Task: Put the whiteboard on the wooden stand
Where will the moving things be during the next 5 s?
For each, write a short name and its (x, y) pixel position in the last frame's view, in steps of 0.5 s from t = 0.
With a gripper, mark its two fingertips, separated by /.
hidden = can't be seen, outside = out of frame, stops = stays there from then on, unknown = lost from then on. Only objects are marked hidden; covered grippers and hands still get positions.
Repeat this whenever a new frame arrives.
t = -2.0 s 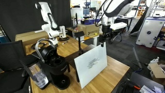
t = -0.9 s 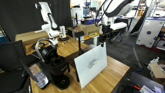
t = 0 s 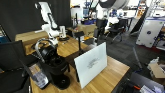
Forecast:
gripper: (100, 40)/(96, 42) (98, 42)/(98, 45) (94, 41)/(96, 44) (91, 41)/(95, 44) (91, 43)/(96, 45) (92, 46)/(98, 48) (93, 48)/(100, 49) (96, 49)/(104, 50) (98, 51)/(107, 52) (97, 51)/(105, 52) (98, 52)/(105, 53)

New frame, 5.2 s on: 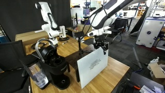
whiteboard with scribbles: (93, 65) (94, 66) (95, 67) (95, 66) (95, 64) (96, 59) (95, 55) (93, 49) (90, 42) (87, 38) (86, 39)
gripper: (99, 53)/(105, 54) (101, 55)/(103, 55) (101, 56)/(102, 56) (100, 54)/(100, 54) (101, 51)/(102, 51) (104, 46)/(104, 46) (101, 39)/(102, 40) (99, 36)/(99, 36) (97, 28)/(97, 28) (93, 24)/(94, 24) (93, 26)/(93, 26)

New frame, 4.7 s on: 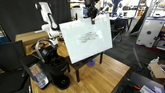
whiteboard with scribbles: (86, 37) (86, 39) (87, 39) (86, 39) (85, 40) stops
gripper: (93, 24)/(93, 24) (93, 26)/(93, 26) (93, 26)/(94, 26) (91, 26)/(92, 26) (91, 28)/(91, 28) (90, 29)/(91, 29) stops

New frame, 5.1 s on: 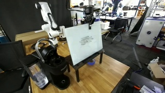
whiteboard with scribbles: (85, 41) (84, 42) (84, 44) stops
gripper: (89, 30)/(90, 30) (88, 30)/(89, 30) (86, 34)/(88, 34) (85, 34)/(89, 34) (85, 34)/(90, 33) (84, 33)/(89, 32) (81, 30)/(86, 30) (78, 25)/(83, 26) (77, 18)/(79, 19) (80, 14)/(79, 15) (85, 15)/(83, 15)

